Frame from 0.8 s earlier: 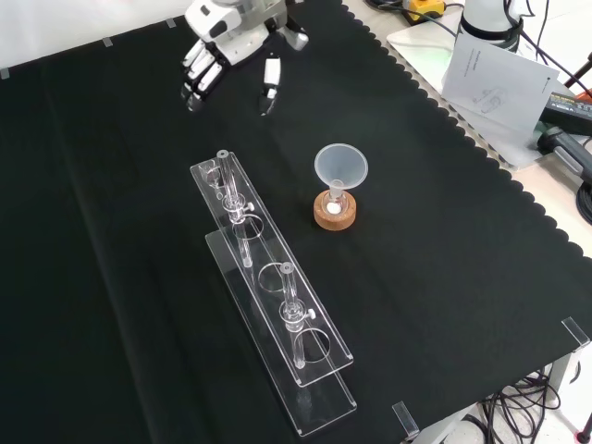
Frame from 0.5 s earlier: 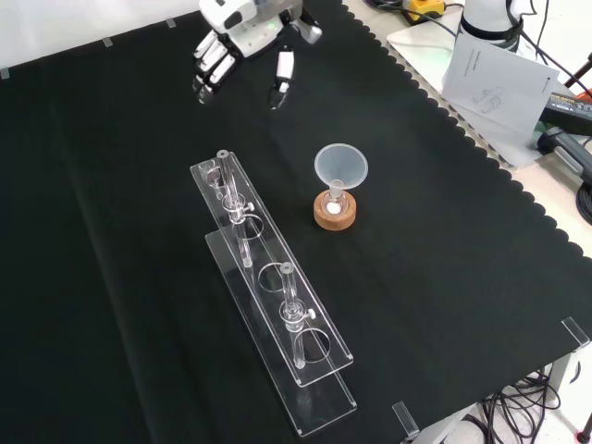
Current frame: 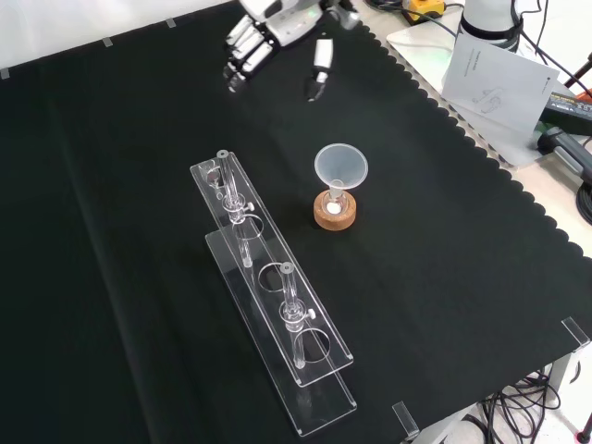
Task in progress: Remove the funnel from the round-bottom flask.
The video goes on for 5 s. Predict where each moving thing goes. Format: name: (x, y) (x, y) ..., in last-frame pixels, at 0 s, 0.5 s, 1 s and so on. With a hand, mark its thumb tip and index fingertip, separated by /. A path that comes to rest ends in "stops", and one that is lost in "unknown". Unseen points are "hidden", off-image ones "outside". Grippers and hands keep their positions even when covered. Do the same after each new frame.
white five-fingered robot hand: (310, 100)/(234, 90) (356, 100)/(278, 94) (380, 114)/(301, 113) (399, 127)/(319, 132) (402, 140)/(325, 149) (405, 152)/(331, 166) (403, 163)/(330, 178) (392, 170)/(320, 185) (382, 176)/(312, 192) (376, 178)/(311, 193) (371, 178)/(312, 188)

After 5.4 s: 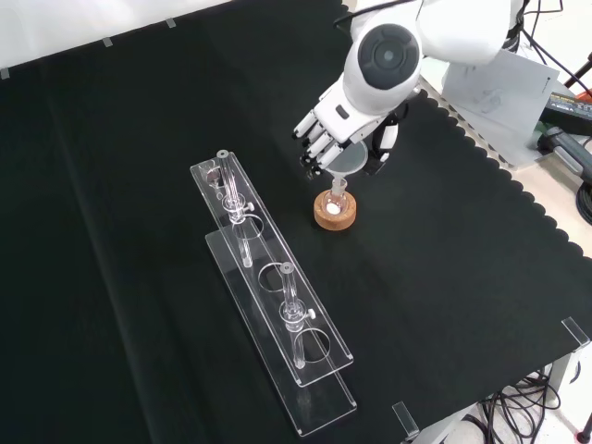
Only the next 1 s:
translucent plastic funnel: (341, 160) (340, 143) (345, 119)
white five-fingered robot hand: (369, 173)/(312, 178) (368, 158)/(309, 158) (371, 138)/(311, 134)

